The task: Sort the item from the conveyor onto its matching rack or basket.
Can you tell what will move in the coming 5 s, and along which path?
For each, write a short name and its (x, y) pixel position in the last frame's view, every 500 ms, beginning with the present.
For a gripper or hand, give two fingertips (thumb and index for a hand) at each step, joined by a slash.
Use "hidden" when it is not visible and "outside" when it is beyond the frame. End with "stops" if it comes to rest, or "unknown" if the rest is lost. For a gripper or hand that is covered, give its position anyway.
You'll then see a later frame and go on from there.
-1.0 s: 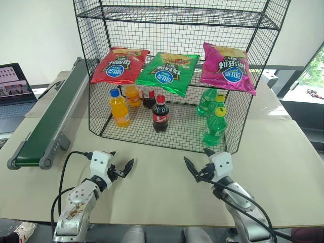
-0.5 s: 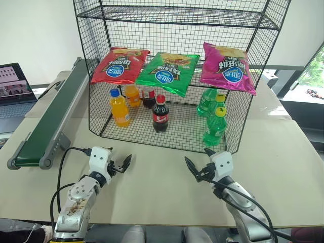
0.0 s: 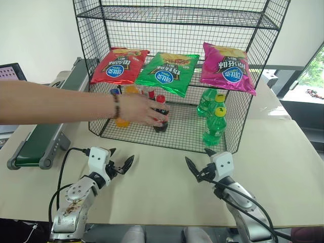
cola bottle with red cap: (160, 114) (69, 97) (73, 50) (67, 57) (58, 67) (50, 78) (39, 93) (27, 113) (15, 132) (35, 137) (99, 128)
left gripper: (116, 148)/(134, 155) (115, 148)/(133, 155) (113, 148)/(131, 155) (106, 147)/(125, 152) (43, 149)/(69, 148) (1, 145)/(29, 142) (0, 138)/(23, 136) (0, 135)/(21, 135) (1, 133)/(19, 134) (27, 130)/(44, 132) (91, 123)/(109, 128)
right gripper: (185, 156)/(204, 148) (184, 156)/(203, 147) (183, 154)/(202, 145) (181, 154)/(200, 145) (165, 152)/(177, 134) (146, 150)/(150, 120) (139, 145)/(143, 113) (138, 143)/(143, 111) (136, 142)/(142, 109) (143, 140)/(152, 111) (162, 140)/(177, 121)
human hand: (154, 102)/(170, 107) (71, 90)/(90, 97) (71, 43)/(80, 48) (68, 48)/(78, 42) outside outside outside outside outside outside outside

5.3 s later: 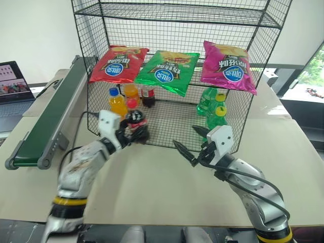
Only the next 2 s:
cola bottle with red cap: (137, 122) (152, 114) stops
left gripper: (129, 119)/(147, 126) (145, 111)/(160, 117) (147, 110)/(164, 116) (134, 122)/(152, 129) (123, 140)/(140, 148)
right gripper: (173, 140)/(192, 126) (176, 135)/(197, 124) (177, 132)/(198, 122) (175, 143)/(195, 132) (175, 155)/(193, 145)

